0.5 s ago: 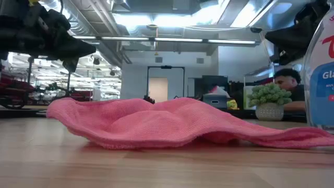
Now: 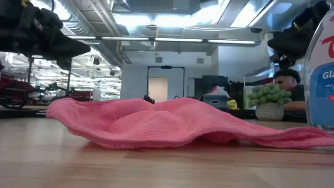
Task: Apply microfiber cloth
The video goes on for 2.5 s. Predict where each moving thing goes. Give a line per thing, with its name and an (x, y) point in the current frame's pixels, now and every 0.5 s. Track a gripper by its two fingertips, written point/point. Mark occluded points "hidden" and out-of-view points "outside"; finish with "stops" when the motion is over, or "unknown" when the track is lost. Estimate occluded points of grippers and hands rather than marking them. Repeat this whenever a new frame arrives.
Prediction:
right gripper: (268, 44)/(269, 42) (264, 50)/(265, 48) stops

